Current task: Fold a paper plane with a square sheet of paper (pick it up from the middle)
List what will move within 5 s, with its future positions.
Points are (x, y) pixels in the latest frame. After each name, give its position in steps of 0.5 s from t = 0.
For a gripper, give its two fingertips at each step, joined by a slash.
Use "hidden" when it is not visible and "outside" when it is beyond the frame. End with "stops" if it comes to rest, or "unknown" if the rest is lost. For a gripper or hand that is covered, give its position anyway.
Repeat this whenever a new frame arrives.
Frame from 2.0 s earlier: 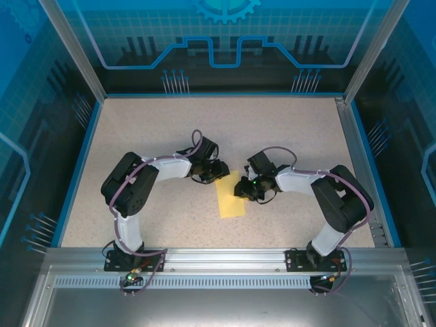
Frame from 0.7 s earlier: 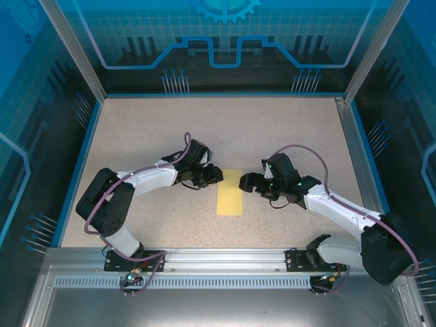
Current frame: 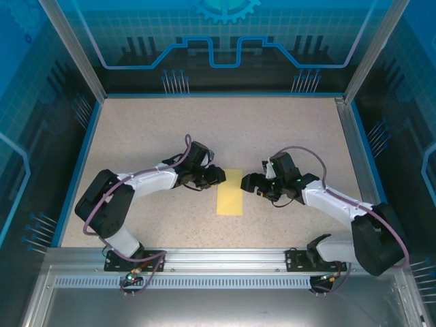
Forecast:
robot's left gripper: (220, 182)/(225, 180) (222, 189)/(227, 187) (220, 191)/(224, 190) (220, 191)/(224, 190) (220, 191)/(224, 190) (220, 191)/(224, 190) (220, 191)/(224, 190) (213, 191)/(221, 190) (226, 210)/(237, 219) (228, 205)/(238, 214) (233, 206)/(233, 207)
robot's right gripper: (242, 186)/(257, 193) (236, 194)/(251, 200) (235, 195)/(247, 200) (233, 195)/(243, 199) (232, 193)/(241, 198) (230, 189)/(240, 194) (230, 187)/(237, 190) (235, 190)/(236, 190) stops

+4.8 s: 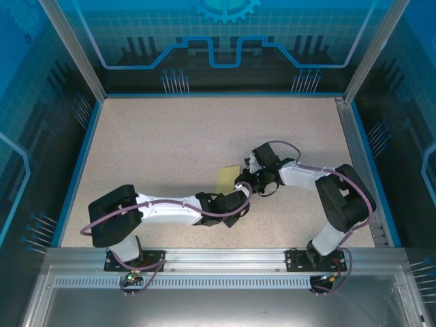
robot's left gripper: (231, 206)/(234, 209) (232, 204)/(232, 204) (231, 205)/(231, 205) (229, 203)/(229, 203) (224, 199)/(225, 199) (222, 197)/(222, 197) (220, 194)/(220, 194) (218, 196)/(219, 196) stops
robot's right gripper: (235, 189)/(237, 189) (238, 185)/(242, 187) (235, 176)/(238, 178) (234, 182)/(235, 182) stops

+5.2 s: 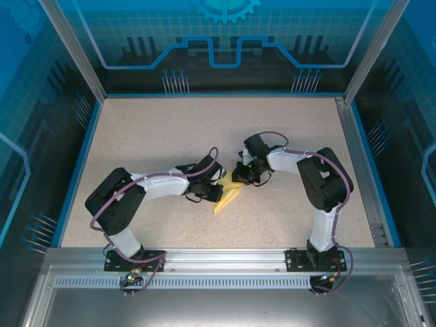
robot's right gripper: (233, 182)/(235, 183) (233, 182)/(235, 182) (236, 175)/(239, 176) stops

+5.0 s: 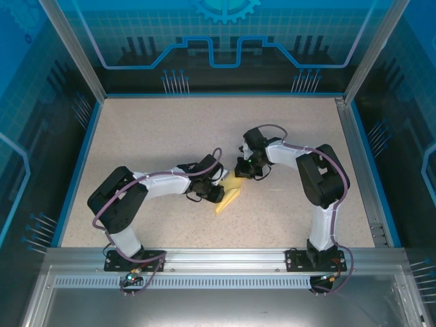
robot's right gripper: (237, 177)/(238, 177) (237, 177)/(238, 178) (237, 177)/(238, 178) (237, 177)/(238, 178) (237, 177)/(238, 178) (237, 177)/(238, 178) (237, 177)/(238, 178) (238, 178)/(239, 178) (243, 173)/(244, 174) (232, 189)/(233, 189) (229, 188)/(230, 189)

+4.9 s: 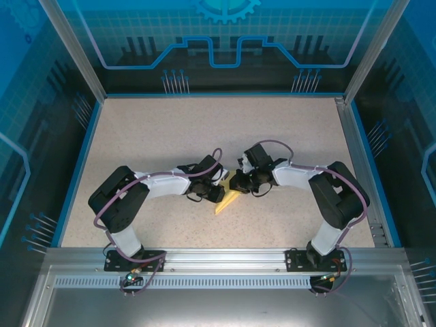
robot's left gripper: (218, 196)/(221, 197) (218, 196)/(221, 197) (218, 196)/(221, 197) (218, 196)/(221, 197) (218, 196)/(221, 197) (218, 196)/(221, 197) (218, 196)/(221, 197) (218, 188)/(224, 190) (227, 200)/(232, 200) (224, 206)/(228, 206) (221, 208)/(225, 208)

